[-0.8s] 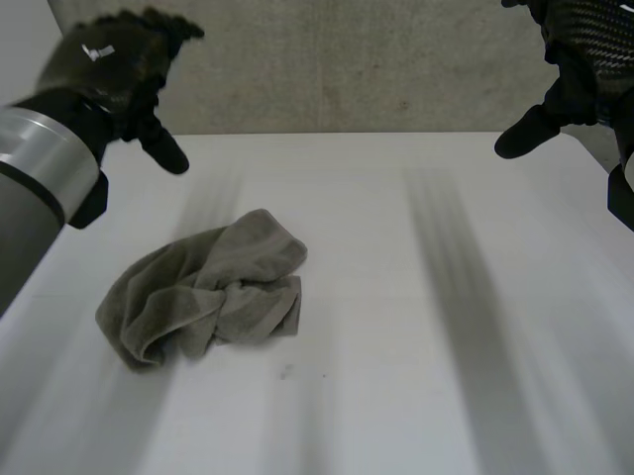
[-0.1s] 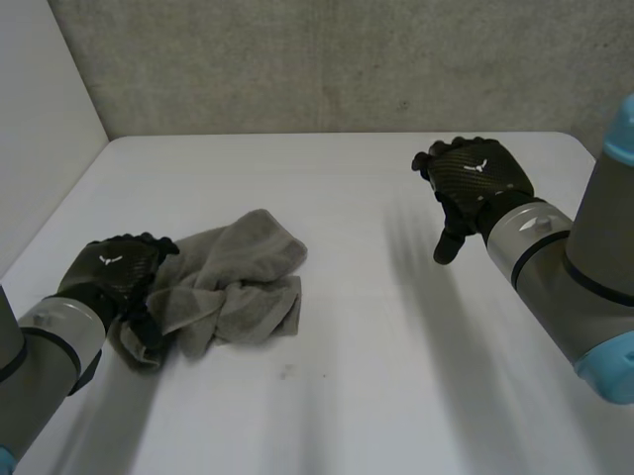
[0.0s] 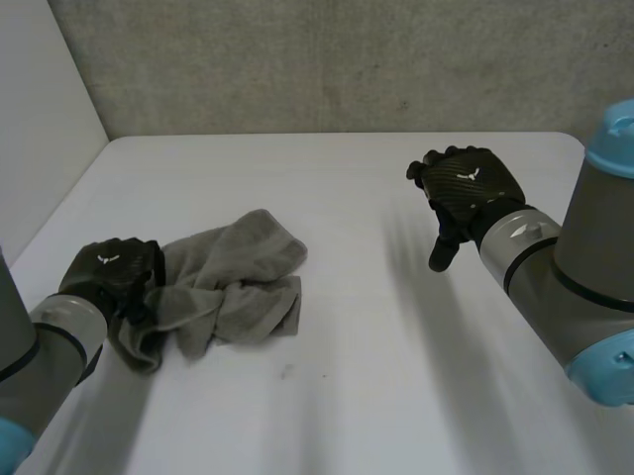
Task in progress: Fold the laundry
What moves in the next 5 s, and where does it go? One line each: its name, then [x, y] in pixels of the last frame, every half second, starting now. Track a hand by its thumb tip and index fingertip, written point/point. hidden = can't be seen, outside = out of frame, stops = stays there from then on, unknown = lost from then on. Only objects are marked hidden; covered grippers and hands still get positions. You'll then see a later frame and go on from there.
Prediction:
gray towel: [205, 288] [216, 257] [232, 225] [281, 194] [363, 189] [372, 262] [377, 295] [377, 295] [376, 291] [380, 274] [379, 240]
left hand: [143, 319]/[160, 280] [172, 192]/[189, 157] [203, 85]/[222, 52] [232, 68]/[260, 31] [257, 128]/[275, 97] [344, 269]/[365, 219] [358, 302]/[393, 196] [233, 257]/[250, 160] [198, 270]/[211, 181] [220, 287]/[237, 200] [240, 290]/[261, 210]
right hand: [436, 266]/[410, 175] [425, 266]/[404, 178] [391, 268]/[378, 194] [334, 231]/[339, 201] [511, 66]/[504, 37] [475, 164]/[467, 128] [493, 236]/[477, 155] [445, 333]/[415, 260] [422, 365]/[394, 316] [437, 291]/[415, 254] [458, 190]/[439, 155]

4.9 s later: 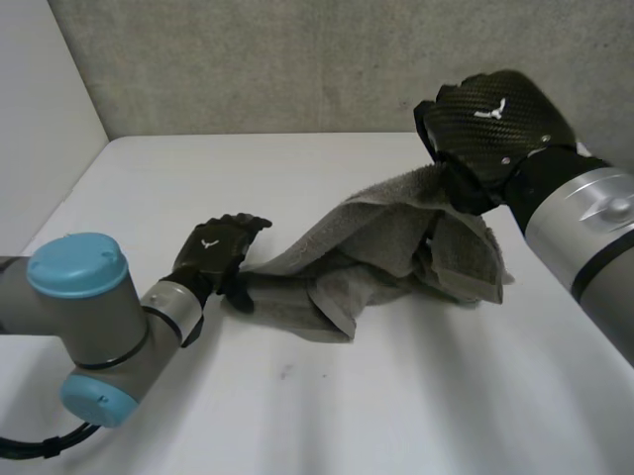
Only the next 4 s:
gray towel: [386, 254] [352, 183] [317, 112] [282, 42] [316, 173] [336, 251] stops
left hand: [248, 308]/[269, 224] [207, 217]/[225, 154] [167, 126]/[181, 84] [127, 35]/[137, 15] [178, 202]/[190, 176] [199, 292]/[211, 264] [179, 273]/[188, 247] stops
right hand: [457, 200]/[437, 164] [465, 151]/[449, 118] [474, 103]/[461, 71] [482, 54]/[473, 25] [468, 212]/[451, 161] [459, 320]/[440, 258] [460, 346]/[444, 291] [467, 329]/[455, 291] [474, 312]/[464, 288]

